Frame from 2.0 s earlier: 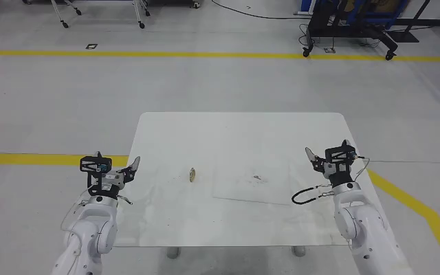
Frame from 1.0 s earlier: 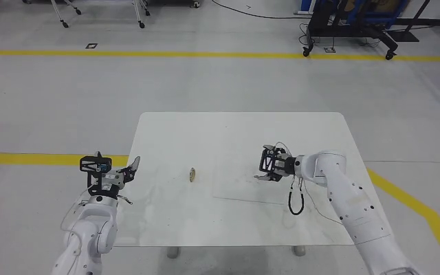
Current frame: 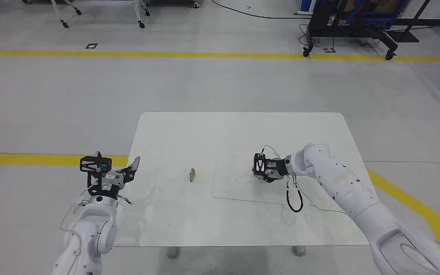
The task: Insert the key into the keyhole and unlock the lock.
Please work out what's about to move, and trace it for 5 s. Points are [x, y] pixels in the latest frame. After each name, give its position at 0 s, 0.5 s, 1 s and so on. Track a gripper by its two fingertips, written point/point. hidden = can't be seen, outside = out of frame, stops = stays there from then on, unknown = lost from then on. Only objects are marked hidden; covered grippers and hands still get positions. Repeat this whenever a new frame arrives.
small silver key: [257, 177] [258, 175] [253, 173] [242, 171] [238, 167] [236, 148] [234, 150] [229, 152] stops
robot's left gripper: [98, 153]/[143, 158] [98, 153]/[143, 158] [98, 153]/[143, 158] [98, 153]/[143, 158] [142, 147]/[174, 164] [207, 159]/[206, 187] [214, 156]/[212, 178] [217, 150]/[216, 169] [222, 152]/[222, 159] [224, 152]/[224, 156] [225, 154]/[225, 154]
robot's right gripper: [253, 177]/[254, 172] [256, 174]/[256, 174] [253, 175]/[253, 175] [242, 170]/[242, 170] [234, 165]/[234, 165] [241, 143]/[241, 142] [241, 143]/[241, 142] [235, 142]/[235, 142] [234, 141]/[234, 141] [231, 141]/[231, 141] [229, 143]/[229, 143]

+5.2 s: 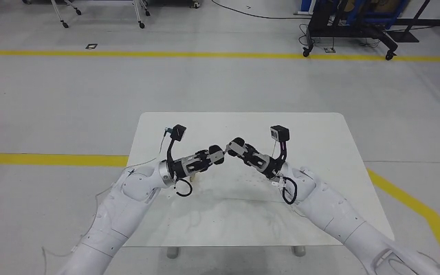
small silver key: [226, 151] [224, 151] [225, 151] [222, 159] [218, 168] [217, 173] [219, 174] [227, 166] [242, 153] [249, 148] [249, 148]
robot's left gripper: [224, 152]/[224, 152] [219, 149]/[219, 149] [221, 149]/[221, 152] [218, 148]/[218, 148] [215, 161]/[215, 161] [216, 171]/[216, 171] [217, 171]/[217, 171] [213, 164]/[216, 170] [168, 150]/[196, 170] [176, 157]/[202, 172] [185, 165]/[198, 173]
robot's right gripper: [230, 143]/[230, 143] [229, 148]/[228, 148] [229, 148]/[229, 148] [230, 149]/[228, 145] [230, 167]/[230, 153] [221, 175]/[222, 166] [220, 173]/[220, 172] [224, 170]/[224, 170] [253, 150]/[253, 150] stops

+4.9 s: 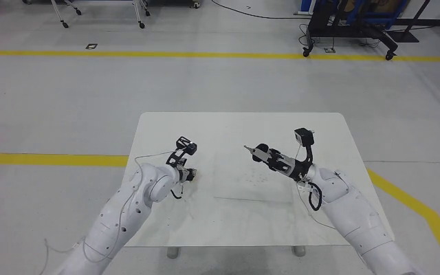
small silver key: [249, 148] [249, 148] [249, 148] [248, 148] [245, 148] [223, 144] [217, 151] [219, 152] [221, 152] stops
brass padlock: [192, 175] [192, 175] [193, 174] [197, 172] [204, 169] [215, 166] [207, 158] [208, 153] [209, 148] [212, 146] [213, 146]
robot's left gripper: [184, 164]/[198, 172] [188, 169]/[197, 175] [192, 172]/[192, 172] [197, 165]/[197, 165] [204, 164]/[204, 164] [217, 161]/[217, 160] [214, 152]/[214, 152] [213, 152]/[213, 152] [216, 144]/[216, 143] stops
robot's right gripper: [253, 150]/[253, 150] [253, 150]/[253, 150] [253, 150]/[253, 150] [253, 150]/[253, 150] [249, 149]/[249, 149] [228, 145]/[228, 145] [220, 151]/[220, 151] [226, 147]/[226, 147] [227, 153]/[227, 153] [229, 151]/[229, 151] [228, 155]/[228, 155]

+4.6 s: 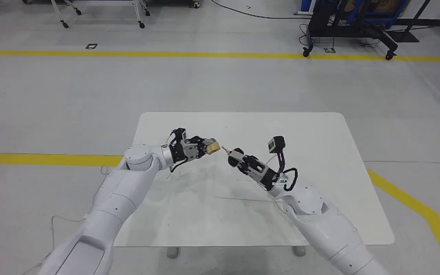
small silver key: [226, 151] [224, 153] [223, 155] [221, 155] [220, 154] [219, 151] [217, 149] [217, 149] [218, 149] [221, 149] [225, 150]
robot's right gripper: [230, 151]/[230, 151] [227, 156]/[227, 156] [224, 157]/[224, 157] [224, 154]/[224, 154] [221, 155]/[221, 155] [222, 147]/[222, 150] [225, 141]/[222, 162] [221, 148]/[216, 162] [218, 147]/[216, 154] [218, 152]/[218, 152] [226, 149]/[225, 149]

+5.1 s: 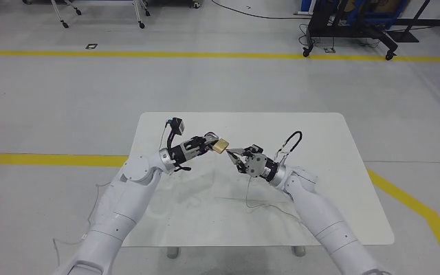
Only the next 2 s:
small silver key: [225, 150] [226, 160] [227, 169] [233, 176] [233, 176]
brass padlock: [218, 144] [221, 152] [225, 159] [232, 168] [232, 168]
robot's left gripper: [218, 136]/[218, 136] [218, 137]/[218, 137] [227, 152]/[227, 152] [226, 167]/[240, 158] [210, 140]/[221, 132]
robot's right gripper: [227, 149]/[226, 149] [247, 135]/[233, 158] [300, 126]/[275, 146] [300, 126]/[275, 146] [307, 123]/[281, 141]

